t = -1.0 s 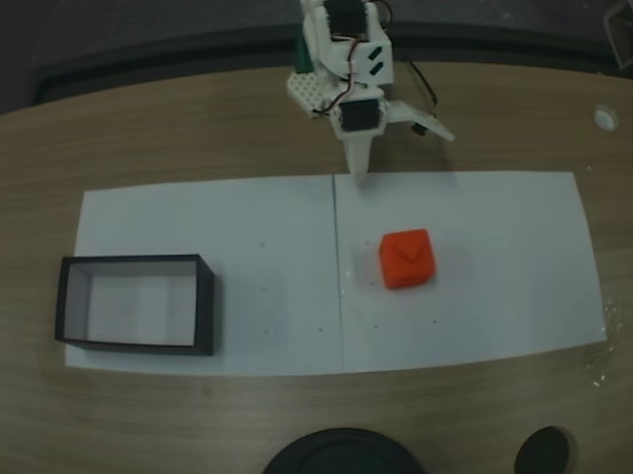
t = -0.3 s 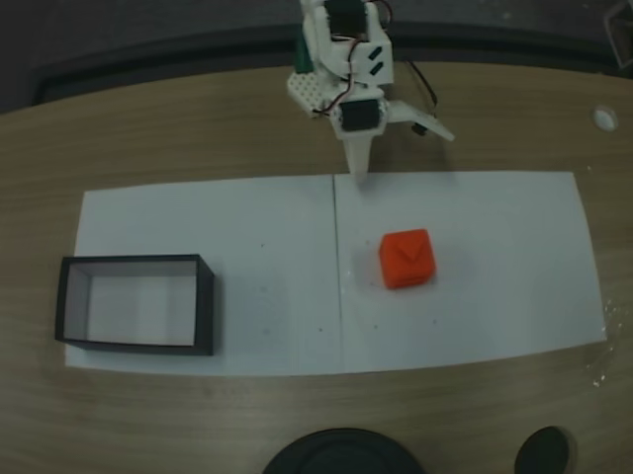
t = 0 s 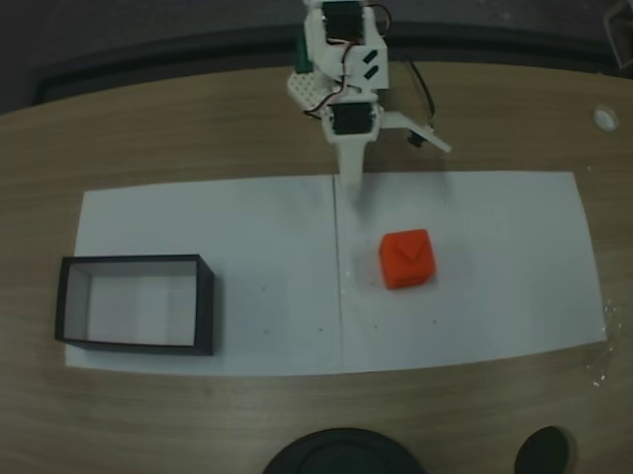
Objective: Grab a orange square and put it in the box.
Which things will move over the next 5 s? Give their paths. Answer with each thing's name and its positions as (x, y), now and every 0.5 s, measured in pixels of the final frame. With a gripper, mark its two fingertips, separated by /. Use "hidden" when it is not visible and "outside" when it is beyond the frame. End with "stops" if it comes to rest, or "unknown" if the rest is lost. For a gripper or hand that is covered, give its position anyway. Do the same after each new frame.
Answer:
orange cube: (407, 259) (407, 259) (407, 259) (407, 259) (390, 256) (238, 249) (105, 253) (109, 286) (106, 310) (121, 305) (121, 305)
gripper: (359, 206)/(358, 204) (369, 173)/(361, 174) (438, 245)/(403, 202) (403, 270)/(377, 217) (406, 277)/(394, 253) (248, 325)/(256, 301) (69, 272)/(93, 259) (82, 283)/(118, 262) (133, 285)/(136, 282) (330, 219)/(330, 219) (354, 134)/(354, 134)

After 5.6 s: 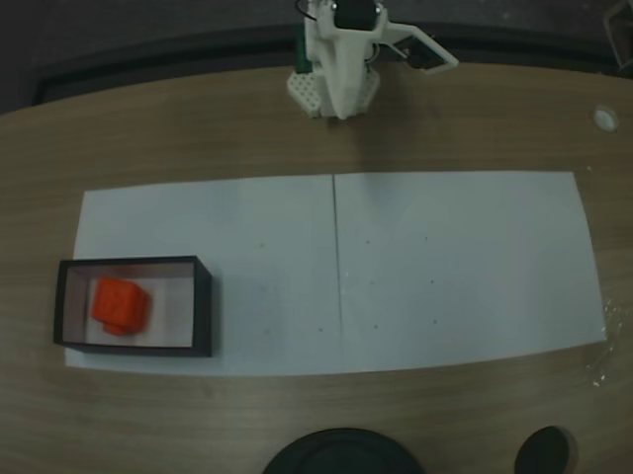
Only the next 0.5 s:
gripper: (355, 106)/(355, 106) (351, 165)/(351, 165)

